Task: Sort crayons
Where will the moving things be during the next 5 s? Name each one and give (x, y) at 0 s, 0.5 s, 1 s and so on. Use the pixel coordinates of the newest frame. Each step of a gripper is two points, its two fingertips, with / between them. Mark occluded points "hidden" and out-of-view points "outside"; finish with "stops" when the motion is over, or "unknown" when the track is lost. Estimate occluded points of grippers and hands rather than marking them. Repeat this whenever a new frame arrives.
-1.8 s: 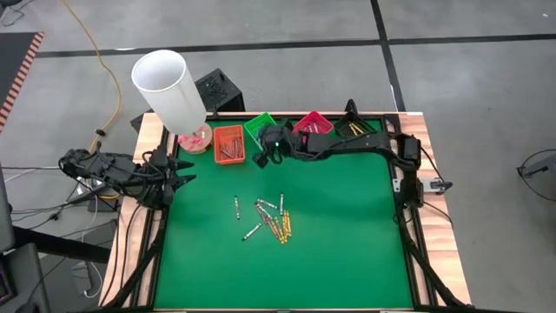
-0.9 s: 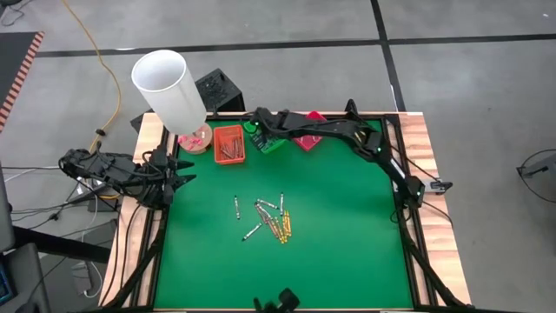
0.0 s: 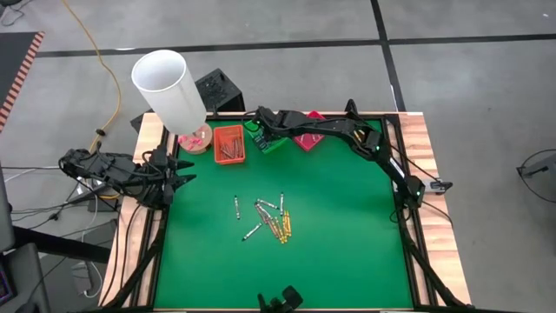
robot's right gripper: (268, 133)/(271, 131) (263, 140)/(265, 137) (265, 182)/(266, 177) (252, 228)/(251, 224) (253, 232)/(251, 227) (255, 237)/(250, 228) (255, 234)/(250, 226) (256, 234)/(251, 226) (259, 234)/(255, 227) (258, 228)/(258, 228) (255, 205)/(255, 205)

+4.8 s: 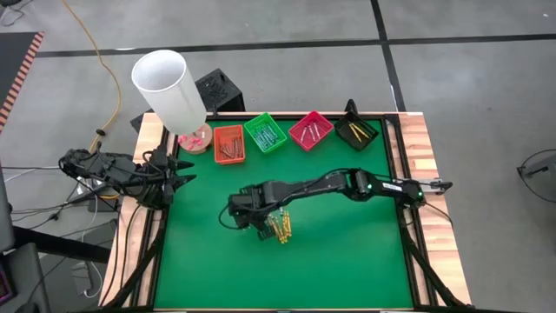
robot's right gripper: (253, 219)/(253, 219) (267, 168)/(267, 168) (294, 125)/(294, 124) (308, 117)/(308, 117) (310, 128)/(310, 128) (311, 131)/(311, 131) (308, 135)/(310, 133) (291, 141)/(292, 137) (276, 178)/(277, 174) (282, 195)/(284, 193) (281, 198)/(284, 195)

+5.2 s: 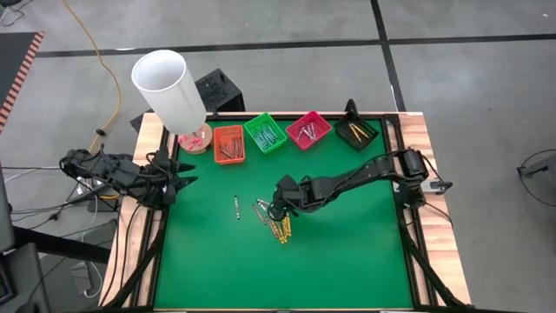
yellow crayon: (286, 223) (286, 223) (295, 224) (306, 229) (317, 233) (324, 236) (329, 238) stops
yellow crayon: (289, 223) (289, 223) (298, 226) (311, 231) (325, 237) (334, 240) (340, 243) stops
robot's right gripper: (280, 199)/(285, 196) (278, 203)/(284, 198) (286, 201)/(289, 200) (287, 196)/(287, 196) (299, 164)/(299, 164) (302, 131)/(302, 131) (307, 123)/(307, 123) (312, 133)/(312, 133) (312, 135)/(312, 134) (306, 135)/(305, 131) (316, 144)/(318, 140)

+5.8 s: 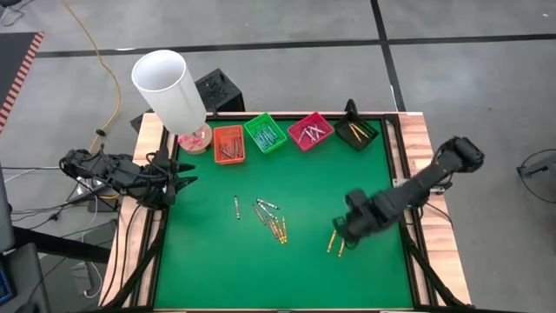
yellow crayon: (332, 240) (332, 240) (332, 240) (332, 240) (333, 240) hidden hidden (301, 243) (295, 245) stops
robot's right gripper: (351, 220)/(355, 218) (342, 244)/(347, 242) (343, 246)/(347, 245) (343, 241)/(347, 240) (343, 240)/(347, 240) (340, 240)/(345, 239) (327, 232)/(332, 230) (318, 230)/(322, 227) (328, 257)/(332, 254) (332, 254)/(335, 251) (336, 252)/(339, 248)

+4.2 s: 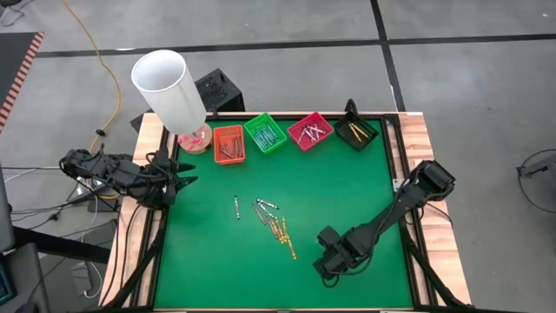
robot's right gripper: (329, 257)/(333, 254) (332, 254)/(336, 250) (336, 252)/(339, 249) (337, 251)/(338, 250) (330, 247)/(330, 247) (319, 235)/(319, 235) (312, 206)/(312, 206) (324, 161)/(324, 161) (346, 127)/(346, 127) (351, 128)/(351, 128) (353, 134)/(355, 132)

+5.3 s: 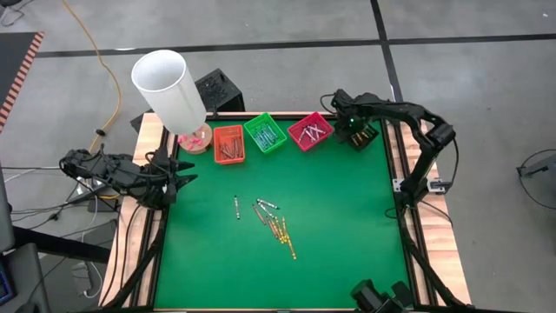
robot's right gripper: (352, 134)/(355, 132) (347, 119)/(351, 117) (315, 157)/(318, 154) (281, 216)/(283, 213) (285, 236)/(287, 232) (288, 238)/(290, 234) (286, 244)/(288, 241) (289, 244)/(291, 240) (289, 245)/(292, 242) (297, 244)/(299, 241) (301, 249)/(302, 246)

